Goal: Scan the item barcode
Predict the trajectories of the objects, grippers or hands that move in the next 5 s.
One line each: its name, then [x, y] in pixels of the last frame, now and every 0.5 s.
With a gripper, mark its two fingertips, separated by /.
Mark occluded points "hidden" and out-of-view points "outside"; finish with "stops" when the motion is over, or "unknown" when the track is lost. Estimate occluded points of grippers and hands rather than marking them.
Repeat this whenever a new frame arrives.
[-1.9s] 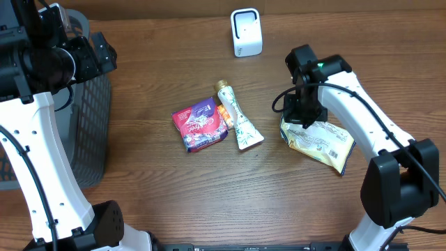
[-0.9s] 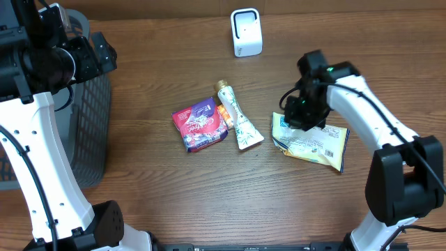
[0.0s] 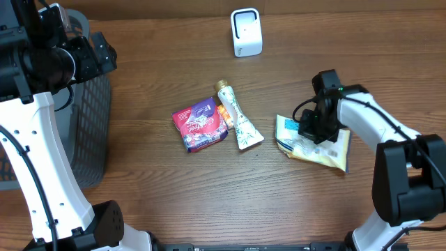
yellow wipes packet: [312, 143] [316, 144] [315, 144] [312, 143] [304, 139] [329, 113] [360, 107] [376, 115] [326, 113] [316, 122] [380, 132]
robot's right gripper: [308, 139]/[308, 139] [314, 134]/[314, 134] [339, 132]/[368, 149] [324, 140]/[344, 153] [332, 144]/[332, 144] [361, 102]/[361, 102] [380, 99]/[380, 99] [404, 102]/[404, 102] [335, 101]/[335, 101] [337, 107]/[337, 107] [375, 95]/[375, 95]

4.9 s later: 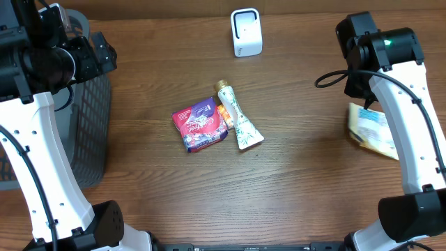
yellow wipes packet: [378, 132] [386, 134] [391, 135] [393, 136] [394, 137] [376, 126] [342, 111] [325, 117] [316, 127] [319, 131] [319, 131]
robot's right gripper: [380, 94]/[380, 94] [363, 96]/[378, 99] [347, 116]/[373, 119] [360, 123]/[383, 128] [366, 133]/[380, 137] [362, 127]/[362, 127] [314, 77]/[314, 77] [301, 89]/[301, 89] [351, 115]/[361, 124] [345, 98]/[376, 115] [313, 92]/[335, 106]

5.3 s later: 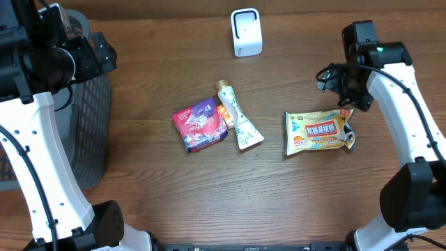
yellow wipes packet: [319, 131] [314, 135] [309, 143] [307, 158] [307, 158] [304, 152] [301, 143] [307, 143] [309, 143] [312, 145] [312, 137]
robot's right gripper: [326, 90]/[354, 103] [343, 120]/[348, 123] [330, 161]/[330, 161] [307, 144]/[335, 152] [274, 171]/[304, 162] [285, 150]/[299, 148] [297, 131]/[320, 134] [288, 147]/[320, 154] [292, 144]/[318, 151] [295, 138]/[325, 146] [297, 146]/[322, 152]

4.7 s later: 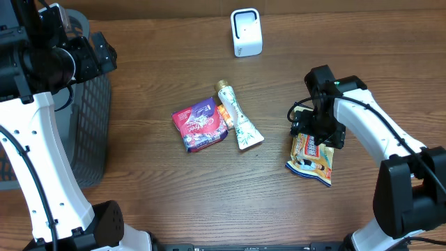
yellow wipes packet: [313, 145] [311, 132] [310, 119] [303, 98] [287, 66] [272, 33] [270, 28] [268, 23] [315, 31] [395, 53] [438, 76]
robot's right gripper: [296, 138]/[326, 145] [301, 147]/[318, 151] [309, 138]/[309, 138] [299, 105]/[299, 105] [287, 67]/[287, 67] [274, 39]/[274, 39] [250, 29]/[250, 29] [264, 35]/[264, 35] [298, 38]/[298, 38] [398, 63]/[398, 63] outside

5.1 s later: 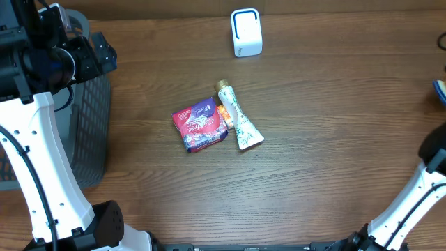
white tube with gold cap: [239, 117] [239, 117] [239, 117] [239, 117] [239, 117] [239, 117] [239, 117] [239, 117] [242, 118] [233, 98] [220, 104]
robot's right gripper: outside outside outside outside [419, 30]/[428, 58] [278, 64]/[297, 63] [227, 107]/[243, 99] [230, 114]/[242, 109] [241, 113]/[242, 113] [233, 97]/[234, 97] [221, 104]/[221, 105]

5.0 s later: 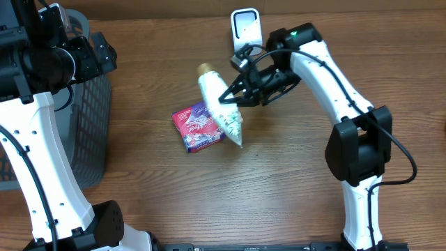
white tube with gold cap: [220, 104] [205, 116] [198, 115] [217, 88] [242, 32] [243, 16] [248, 9] hidden [401, 41] [445, 80] [445, 92]
robot's right gripper: [221, 104]/[221, 105] [197, 125]/[197, 125] [200, 119]/[200, 120] [221, 89]/[221, 89] [246, 26]/[247, 26] outside [260, 2]/[260, 2] [281, 6]/[281, 6] [435, 42]/[435, 42] outside outside

